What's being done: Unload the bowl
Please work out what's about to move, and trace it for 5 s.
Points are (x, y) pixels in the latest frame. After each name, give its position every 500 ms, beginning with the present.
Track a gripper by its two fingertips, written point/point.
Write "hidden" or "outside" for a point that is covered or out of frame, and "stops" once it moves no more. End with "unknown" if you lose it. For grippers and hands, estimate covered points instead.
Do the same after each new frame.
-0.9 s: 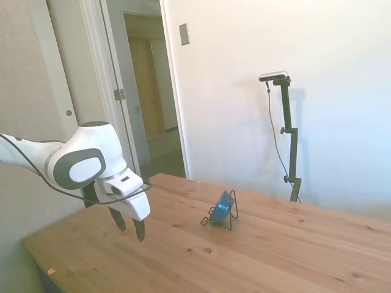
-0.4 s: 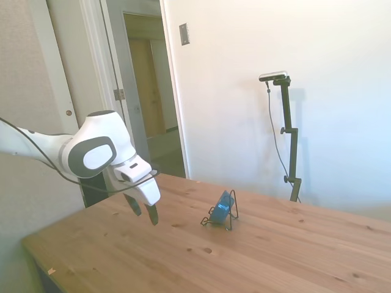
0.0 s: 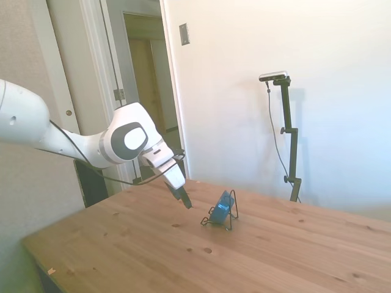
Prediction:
blue bowl: (222, 208) (222, 208) (222, 208) (222, 208) (222, 208) (220, 208) (219, 208) (214, 202) (178, 194) (143, 210) (145, 225)
gripper: (190, 205)/(181, 197) (213, 203)/(203, 196) (224, 209)/(213, 203) (229, 213)/(218, 207) (228, 214)/(220, 209) (228, 214)/(225, 212) (226, 212)/(225, 212) (221, 206)/(221, 206) (178, 198)/(178, 198) (150, 222)/(150, 222) (148, 248)/(148, 248)

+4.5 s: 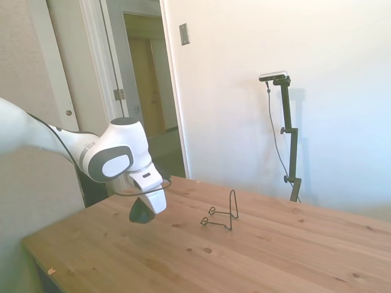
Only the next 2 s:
blue bowl: (142, 209) (145, 224) (148, 238) (150, 244) (151, 244)
gripper: (151, 219)/(151, 219) (148, 247)/(148, 247) (156, 257)/(156, 257) (160, 258)/(158, 255) (165, 234)/(158, 225)

